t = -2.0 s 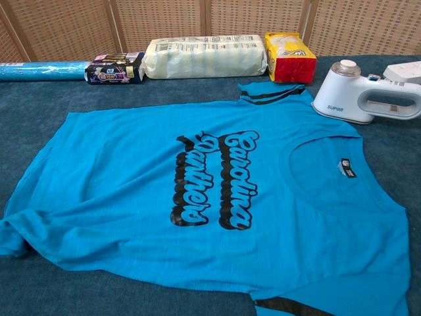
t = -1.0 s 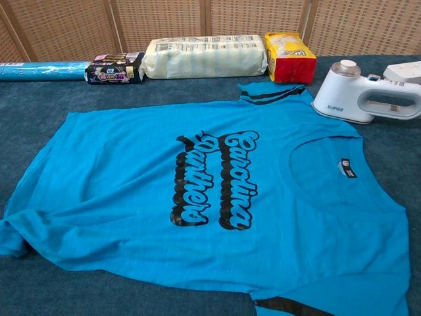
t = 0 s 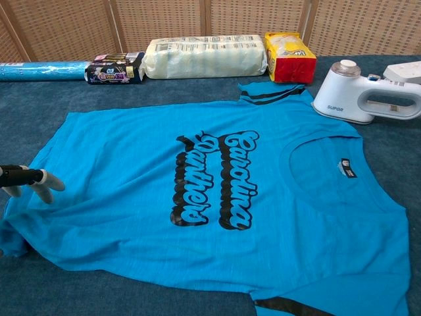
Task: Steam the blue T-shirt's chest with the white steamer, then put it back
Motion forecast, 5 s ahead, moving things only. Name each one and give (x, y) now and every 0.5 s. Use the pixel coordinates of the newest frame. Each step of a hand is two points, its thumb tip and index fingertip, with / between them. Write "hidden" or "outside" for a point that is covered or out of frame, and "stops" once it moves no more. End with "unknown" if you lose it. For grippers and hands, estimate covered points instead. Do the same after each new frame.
white handheld steamer: (364, 95) (364, 95) (364, 95) (364, 95) (364, 95) (364, 95) (364, 94) (365, 92) (359, 88) (348, 86) (356, 83)
left robot hand: (1, 252)/(62, 188) (36, 226)/(62, 213) (51, 208)/(70, 200) (51, 210)/(68, 201) (51, 213)/(69, 203) (52, 214)/(69, 204) (51, 213)/(68, 203) (49, 212)/(66, 202) (47, 212)/(64, 202) (43, 214)/(60, 203) (43, 212)/(59, 202)
right robot hand: outside outside outside outside (390, 82)/(388, 37) (383, 100)/(381, 56) (385, 101)/(384, 65) (392, 97)/(396, 73) (382, 97)/(389, 77) (369, 94)/(377, 74) (375, 89)/(387, 69)

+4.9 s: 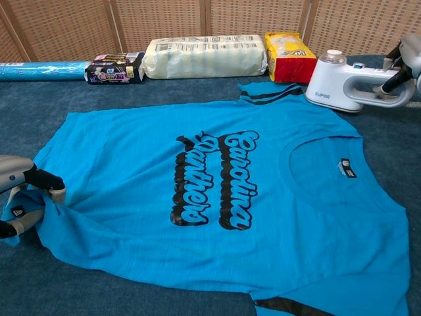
white handheld steamer: (355, 84) (357, 79) (345, 79) (331, 100) (326, 119) (321, 124) (305, 122) (310, 121) (317, 123) (289, 126) (295, 128)
left robot hand: (42, 213)/(59, 202) (45, 209)/(61, 200) (44, 207)/(61, 198) (42, 206)/(59, 197) (40, 207)/(56, 197) (38, 208)/(55, 197) (37, 208)/(53, 198) (36, 207)/(53, 197) (38, 206)/(55, 196) (34, 207)/(51, 197) (32, 206)/(49, 196)
right robot hand: (374, 90)/(385, 70) (374, 85)/(388, 67) (364, 84)/(378, 66) (352, 105)/(364, 83) (347, 125)/(356, 102) (341, 128)/(348, 105) (323, 125)/(329, 102) (327, 124)/(334, 101) (334, 126)/(341, 103) (306, 130)/(312, 107) (312, 132)/(319, 108)

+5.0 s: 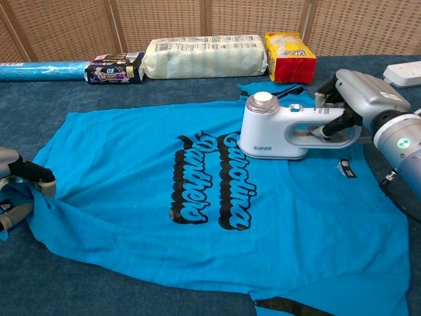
white handheld steamer: (295, 128) (299, 131) (270, 140) (267, 148) (278, 148) (269, 150) (270, 150) (290, 141) (281, 138) (278, 147) (285, 156)
left robot hand: (32, 206)/(49, 196) (32, 207)/(49, 197) (26, 207)/(43, 196) (24, 208)/(41, 197) (28, 214)/(45, 204) (29, 218)/(46, 207) (30, 217)/(47, 207) stops
right robot hand: (312, 132)/(319, 108) (317, 136)/(325, 112) (289, 143)/(295, 118) (287, 151)/(292, 125) (299, 153)/(304, 127) (289, 155)/(295, 129) (291, 155)/(296, 129) (312, 148)/(316, 124) (302, 144)/(305, 121) (299, 152)/(300, 128) (308, 162)/(307, 138)

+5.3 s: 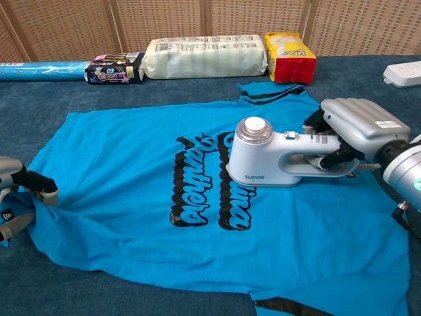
white handheld steamer: (287, 155) (290, 142) (277, 151) (293, 137) (333, 101) (356, 74) (366, 76) (363, 86) stops
left robot hand: (34, 216)/(51, 206) (35, 216)/(51, 206) (35, 217)/(52, 207) (37, 217)/(53, 208) (38, 218)/(55, 208) (38, 218)/(54, 208) (30, 218)/(47, 207) stops
right robot hand: (310, 161)/(309, 137) (311, 150)/(309, 128) (300, 158)/(297, 135) (313, 143)/(313, 120) (346, 109)/(354, 88) (369, 82)/(382, 63) (376, 84)/(389, 65) (373, 93)/(385, 77) (373, 97)/(384, 80) (375, 98)/(387, 78) (372, 98)/(389, 62)

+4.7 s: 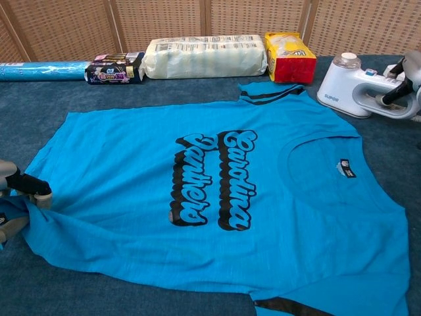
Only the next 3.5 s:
left robot hand: (28, 220)/(45, 209) (28, 218)/(45, 207) (29, 217)/(46, 206) (20, 229)/(38, 211) (5, 240)/(49, 201) (0, 206)/(26, 157) outside outside
right robot hand: (376, 98)/(389, 76) (370, 98)/(389, 53) (368, 100)/(392, 48) (365, 91)/(387, 34) (373, 90)/(392, 27) outside outside outside

